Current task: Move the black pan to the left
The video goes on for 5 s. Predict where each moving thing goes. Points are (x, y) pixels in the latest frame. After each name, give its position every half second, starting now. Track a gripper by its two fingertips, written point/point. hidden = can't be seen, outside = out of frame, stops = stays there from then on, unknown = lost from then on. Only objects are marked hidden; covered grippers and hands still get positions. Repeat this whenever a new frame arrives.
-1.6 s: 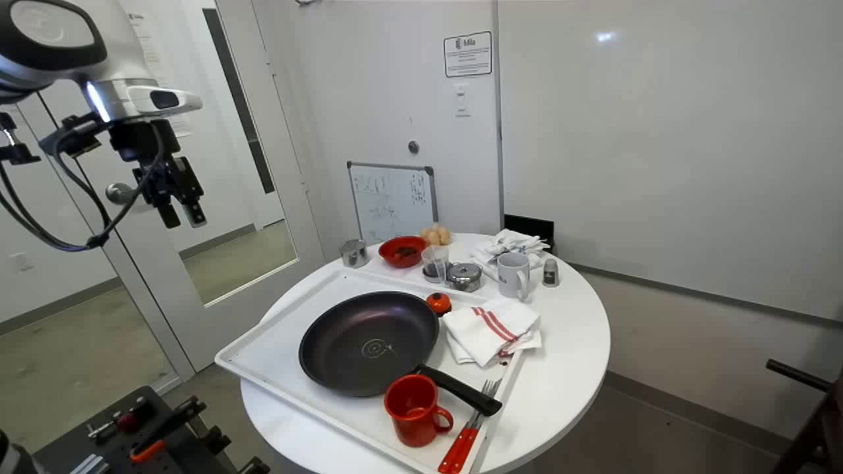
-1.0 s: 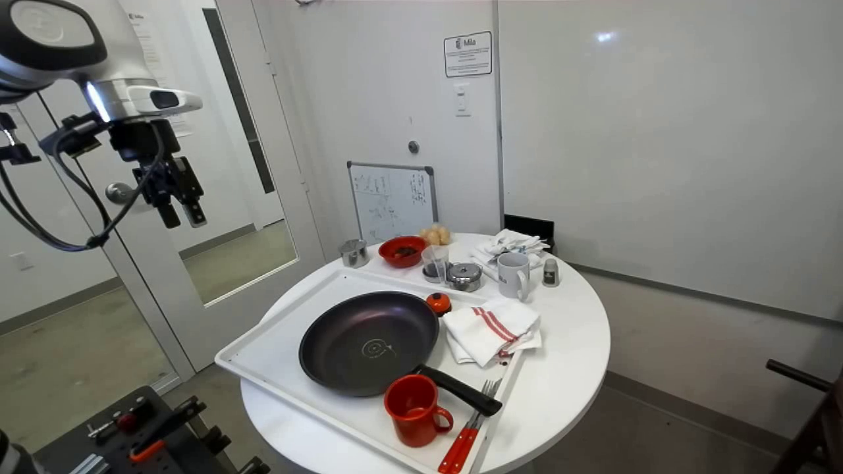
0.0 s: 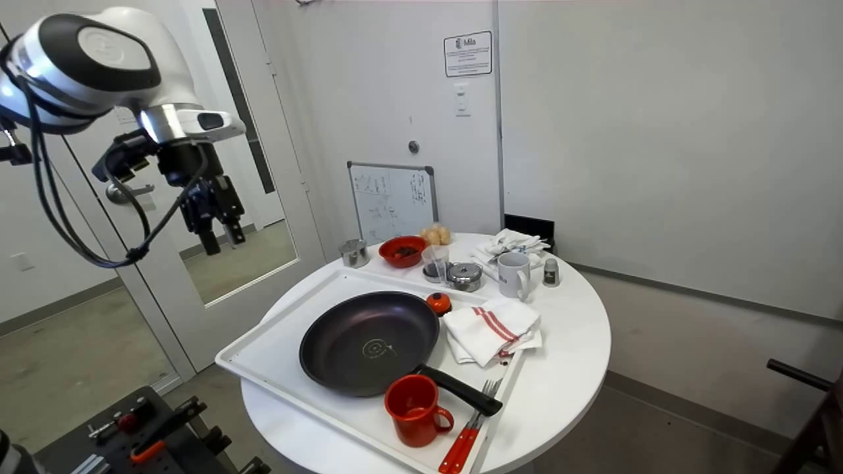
gripper: (244, 246)/(220, 253) (300, 270)/(277, 267) (344, 280)/(324, 267) (367, 297)/(352, 275) (387, 290)/(382, 257) (404, 308)/(410, 270) (404, 308)/(412, 271) (423, 332)/(437, 296) (451, 358)/(474, 323) (460, 383)/(491, 351) (458, 404)/(492, 375)

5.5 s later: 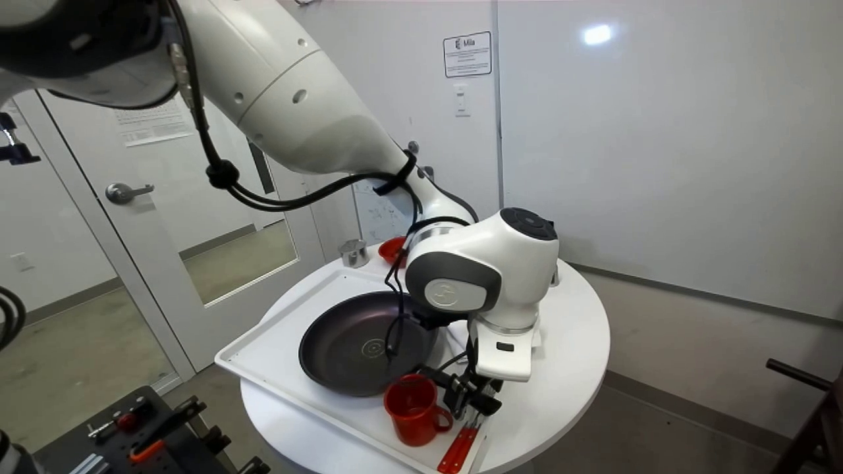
gripper: (460, 419)/(495, 392) (474, 421)/(491, 409) (481, 417)/(481, 417) (480, 412)/(481, 411) (482, 404)/(485, 402) (480, 398)/(483, 395) (471, 399)/(491, 380) (469, 390)/(497, 363) (471, 392)/(491, 372) (475, 391)/(485, 381) (475, 387)/(484, 378)

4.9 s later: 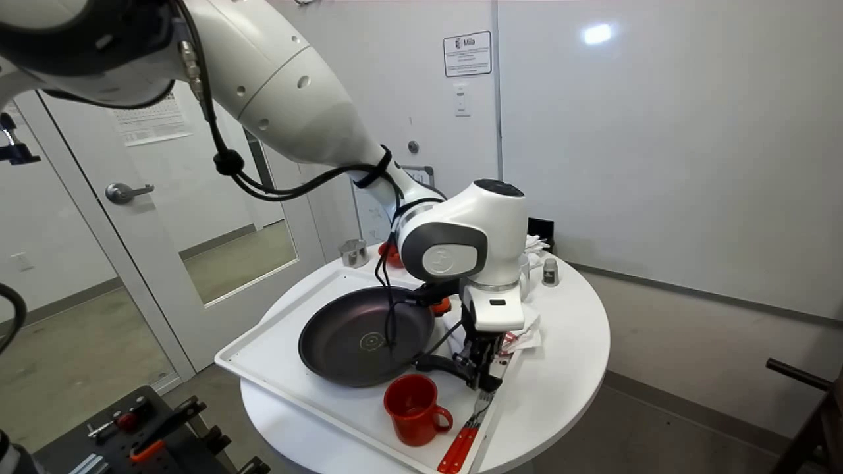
black frying pan: (375, 340) (367, 336) (357, 333) (346, 329) (342, 325) (339, 325) (339, 327) (339, 327) (340, 324) (342, 320) (341, 315)
gripper: (475, 389)/(485, 380) (468, 377)/(477, 367) (459, 366)/(466, 357) (447, 352)/(454, 344) (447, 329)/(452, 322) (449, 312)/(453, 305) (455, 304)/(457, 298) (456, 300)/(458, 294) (459, 297)/(459, 291) (458, 285)/(458, 279) (453, 269)/(452, 264)

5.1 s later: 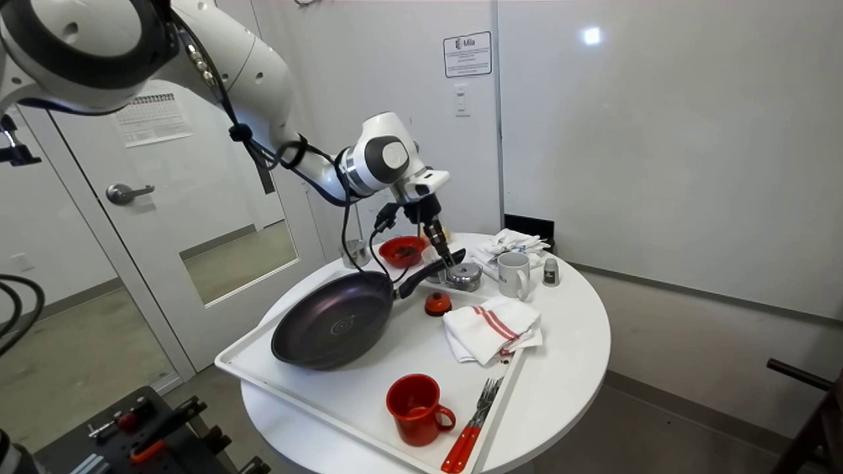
black frying pan: (341, 315) (330, 321) (326, 322) (323, 322) (320, 324) (322, 330) (326, 334) (330, 337) stops
red mug: (418, 409) (418, 409) (418, 409) (418, 409) (418, 409) (418, 409) (424, 409) (431, 408) stops
red-handled cutlery: (472, 428) (472, 428) (472, 428) (472, 428) (472, 428) (472, 428) (478, 426) (485, 424) stops
gripper: (453, 267)/(451, 263) (442, 264)/(439, 261) (436, 256)/(432, 254) (424, 250)/(419, 249) (418, 249)/(413, 249) (411, 249)/(405, 250) (403, 248)/(396, 250) (397, 248)/(390, 250) (407, 239)/(389, 248) (423, 232)/(401, 242) (471, 240)/(447, 242)

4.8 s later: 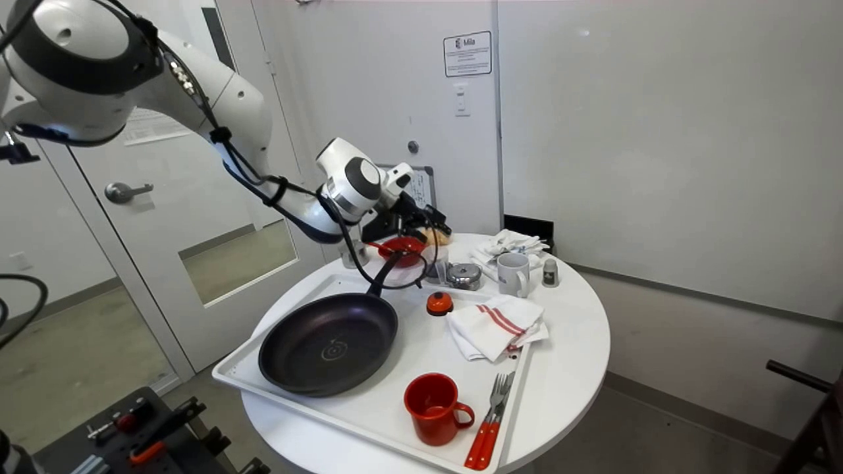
gripper: (449, 235)/(426, 241) (499, 259)/(477, 254) (508, 259)/(486, 257) (481, 235)/(461, 240) (452, 231)/(428, 241) (431, 239)/(400, 250) (418, 246)/(381, 250) (413, 258)/(375, 255) (412, 257)/(374, 255) (413, 259)/(374, 257) (404, 272)/(365, 265)

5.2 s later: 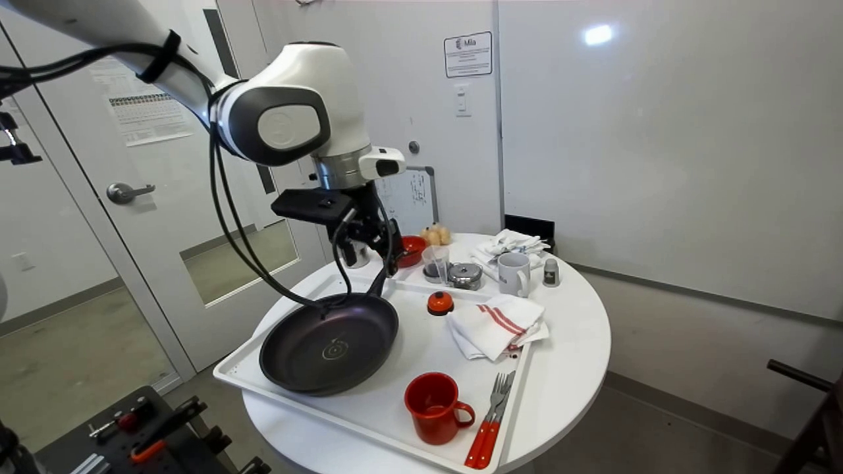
gripper: (393, 275)/(356, 265) (371, 284)/(339, 267) (361, 298)/(331, 278) (391, 320)/(362, 302) (439, 320)/(408, 308) (451, 294)/(419, 287) (443, 275)/(413, 270) (426, 269)/(398, 265) (412, 268)/(385, 266) (402, 269)/(376, 267) (398, 272)/(372, 271)

